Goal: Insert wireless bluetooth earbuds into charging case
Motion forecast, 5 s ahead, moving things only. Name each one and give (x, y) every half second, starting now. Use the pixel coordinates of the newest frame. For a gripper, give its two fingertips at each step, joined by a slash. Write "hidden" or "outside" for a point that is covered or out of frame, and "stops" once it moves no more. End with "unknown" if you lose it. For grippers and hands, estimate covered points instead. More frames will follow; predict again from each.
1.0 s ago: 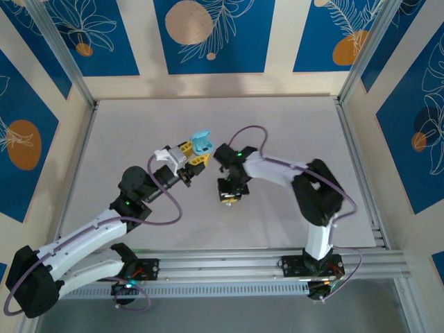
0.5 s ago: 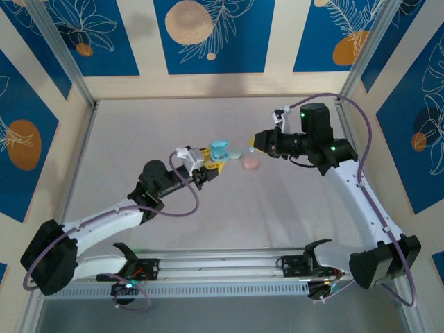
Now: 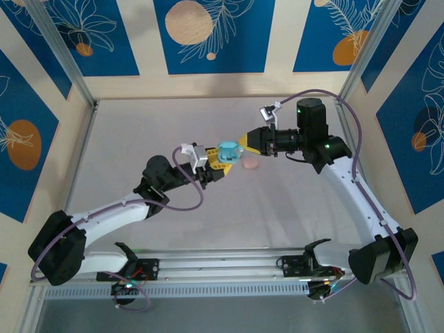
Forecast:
blue earbud: (240, 148) (237, 149) (240, 148) (233, 152) (231, 151) (230, 152) (230, 152) (230, 154) (230, 155) hidden hidden
robot's right gripper: (241, 136)/(243, 138) (238, 138)/(240, 139) (244, 134)/(246, 135) (235, 142)/(237, 143) (234, 142)/(236, 143) (234, 143)/(238, 144) (235, 143)/(243, 145) (240, 131)/(248, 134) (225, 135)/(235, 139) (227, 146)/(233, 151) (226, 148)/(227, 150)

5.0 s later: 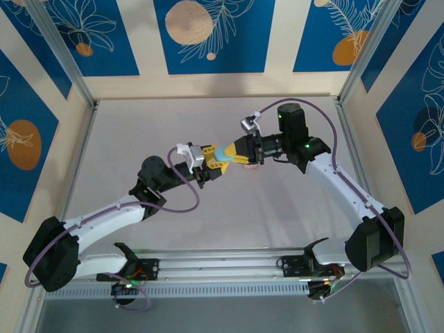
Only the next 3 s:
blue earbud charging case: (224, 154) (233, 155) (232, 168) (231, 181) stops
robot's left gripper: (223, 151)/(227, 159) (216, 151)/(227, 167) (189, 149)/(206, 161) (186, 149)/(204, 161) (167, 146)/(193, 156) (128, 162)/(154, 162) (132, 163)/(156, 165)
robot's right gripper: (226, 148)/(227, 150) (237, 148)/(239, 151) (233, 176)/(236, 179) (233, 176)/(241, 182) (279, 146)/(297, 154) (290, 160)/(308, 161) (287, 153)/(303, 152)

